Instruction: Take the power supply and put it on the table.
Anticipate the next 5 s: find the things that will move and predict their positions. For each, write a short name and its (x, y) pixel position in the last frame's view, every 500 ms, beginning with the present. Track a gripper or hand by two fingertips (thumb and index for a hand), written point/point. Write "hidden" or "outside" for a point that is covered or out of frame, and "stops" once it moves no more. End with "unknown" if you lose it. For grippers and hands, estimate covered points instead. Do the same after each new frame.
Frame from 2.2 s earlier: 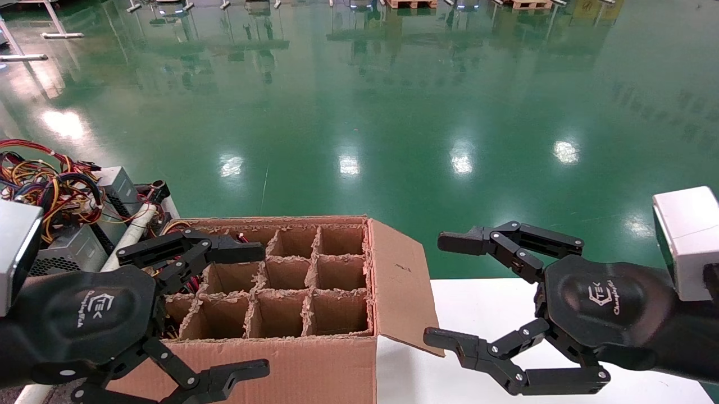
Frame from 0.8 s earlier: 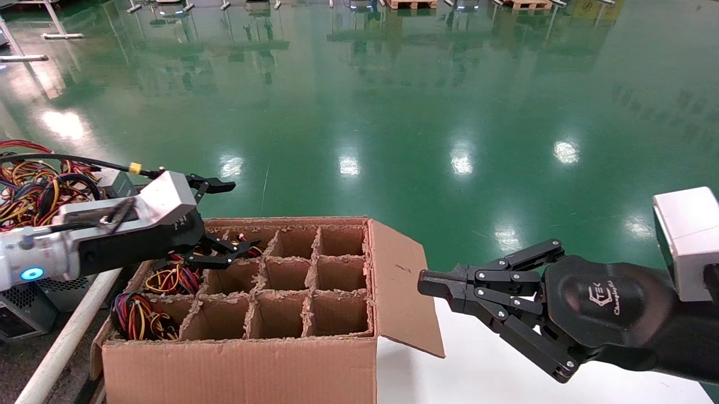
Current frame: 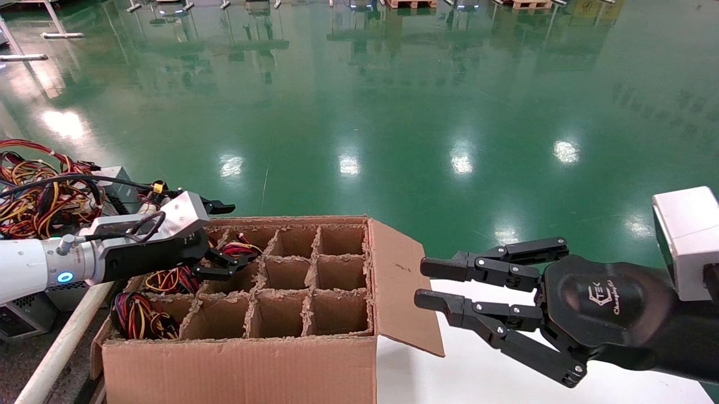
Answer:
grey power supply with coloured cables: (244, 258) (244, 258) (244, 258) (236, 240) (224, 211) (155, 149) (62, 83) hidden hidden hidden hidden
left gripper: (234, 208)/(256, 254) (232, 214)/(246, 253) (230, 226)/(236, 249) (211, 199)/(215, 211) (181, 143)/(185, 152) (164, 109)/(167, 117) outside outside outside outside outside
right gripper: (421, 266)/(416, 297) (432, 249)/(420, 322) (442, 239)/(428, 339) stops

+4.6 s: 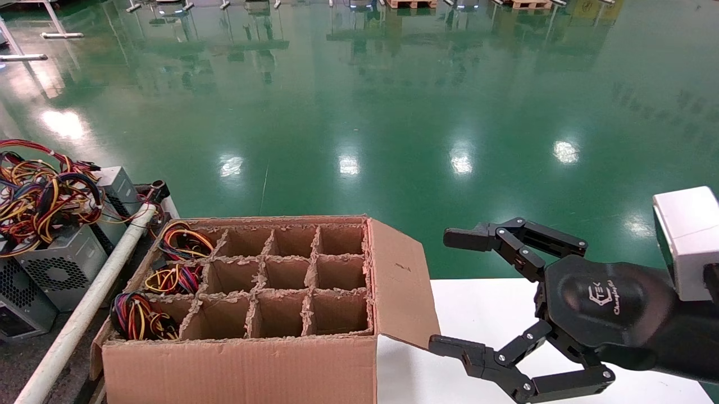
passer-by's hand: outside outside (230, 79)/(225, 88) (248, 105)/(239, 108) (420, 71)/(413, 76) (514, 62)/(506, 66) (620, 33)/(614, 37) (654, 50)/(645, 53) outside outside outside

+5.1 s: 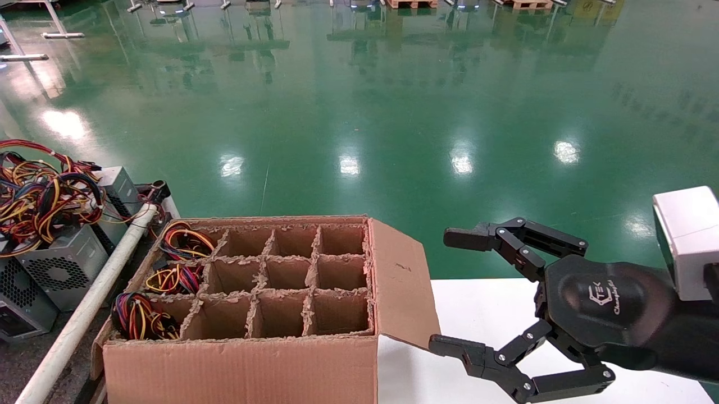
left gripper: outside outside outside outside outside (28, 0)/(72, 36) (135, 76)/(172, 138) (256, 252)/(264, 356) (275, 279)/(277, 392) (268, 262)/(272, 378) (264, 252)/(268, 369)

